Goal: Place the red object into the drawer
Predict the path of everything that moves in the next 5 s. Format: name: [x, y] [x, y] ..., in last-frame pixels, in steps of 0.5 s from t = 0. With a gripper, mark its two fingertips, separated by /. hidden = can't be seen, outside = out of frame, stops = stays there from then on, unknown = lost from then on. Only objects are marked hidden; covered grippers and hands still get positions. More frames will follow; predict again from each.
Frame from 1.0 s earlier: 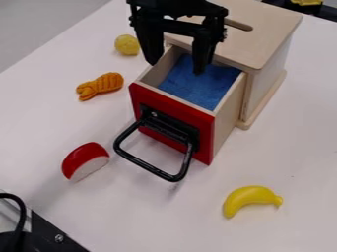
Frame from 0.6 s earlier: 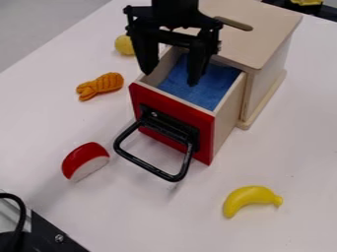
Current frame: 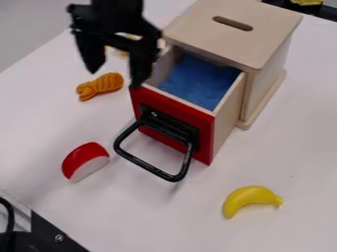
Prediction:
red and white toy sushi: [85, 162] [85, 162] [85, 162] [85, 162] [86, 162] [86, 151] [74, 119] [95, 84] [137, 49] [156, 54] [172, 67]
black robot gripper: [93, 73]/[135, 87] [46, 98]/[81, 116] [41, 130]/[73, 150] [48, 155]/[76, 175] [63, 168]/[84, 186] [69, 160]/[85, 174] [57, 128]/[75, 141] [77, 94]/[94, 108] [117, 59]/[132, 75] [140, 61]/[148, 78] [156, 71]/[161, 89]

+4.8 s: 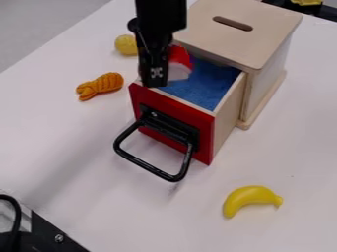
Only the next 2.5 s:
red and white toy sushi: [166, 64] [181, 72] [189, 78] [190, 89] [190, 93] [190, 95]
black robot gripper: [149, 69]/[155, 87] [167, 75]/[171, 93] [177, 82]/[180, 101] [179, 83]/[184, 105] [177, 78]/[184, 101] [175, 73]/[183, 96]

